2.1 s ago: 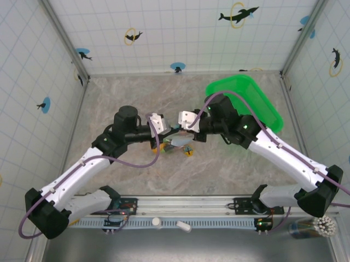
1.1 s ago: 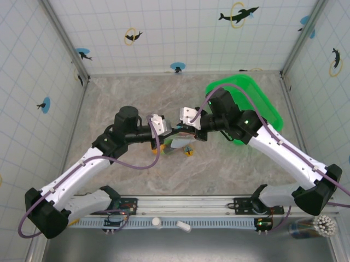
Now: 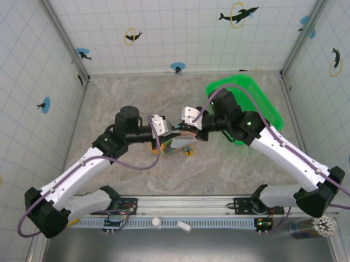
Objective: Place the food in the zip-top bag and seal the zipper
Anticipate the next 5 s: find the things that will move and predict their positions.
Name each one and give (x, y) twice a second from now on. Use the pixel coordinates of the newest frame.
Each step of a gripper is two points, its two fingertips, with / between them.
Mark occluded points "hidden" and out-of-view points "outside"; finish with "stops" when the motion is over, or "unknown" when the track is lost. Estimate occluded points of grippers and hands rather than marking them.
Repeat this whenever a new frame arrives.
clear zip-top bag with toy food: (174, 139) (174, 139) (174, 140) (172, 141) (170, 140) (169, 135) (167, 131) (166, 129) (167, 129) (167, 134) (162, 138)
robot's left gripper: (179, 129)/(180, 134) (180, 130)/(180, 130) (175, 128)/(176, 128) (173, 126)/(173, 127) (168, 123)/(168, 123) (160, 114)/(160, 115) (155, 110)/(155, 110) (149, 107)/(149, 108) (147, 108)/(147, 108) (141, 115)/(141, 115) (139, 109)/(139, 109)
robot's right gripper: (179, 129)/(179, 127) (179, 127)/(179, 126) (178, 126)/(178, 125) (179, 125)/(179, 124) (184, 119)/(185, 117) (191, 116)/(191, 114) (195, 114)/(196, 113) (203, 115)/(204, 114) (210, 116)/(211, 115) (211, 123)/(212, 122) (198, 132)/(199, 131)

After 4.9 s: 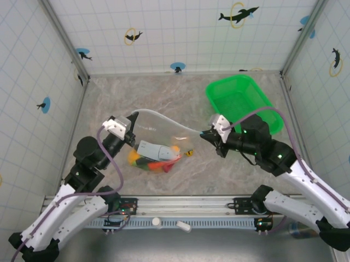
clear zip-top bag with toy food: (162, 141) (159, 124) (163, 116) (162, 116) (158, 116) (154, 117) stops
green plastic basket: (244, 109) (244, 109) (244, 109) (243, 109) (215, 109) (207, 109) (205, 109) (201, 111) stops
robot's left gripper: (138, 113)/(138, 113) (141, 100)/(141, 100) (150, 84)/(159, 86) (124, 85)/(142, 85) (115, 100)/(135, 98) (107, 105)/(128, 103) (105, 120)/(125, 118) (92, 142)/(109, 134) (100, 141)/(118, 136) (99, 136)/(117, 131) (102, 137)/(120, 133)
robot's right gripper: (201, 135)/(202, 134) (198, 109)/(207, 105) (220, 93)/(234, 91) (217, 111)/(229, 113) (179, 100)/(190, 102) (197, 88)/(212, 90) (220, 117)/(233, 121) (230, 107)/(250, 109) (246, 134)/(266, 139) (250, 134)/(270, 139) (246, 132)/(265, 136)

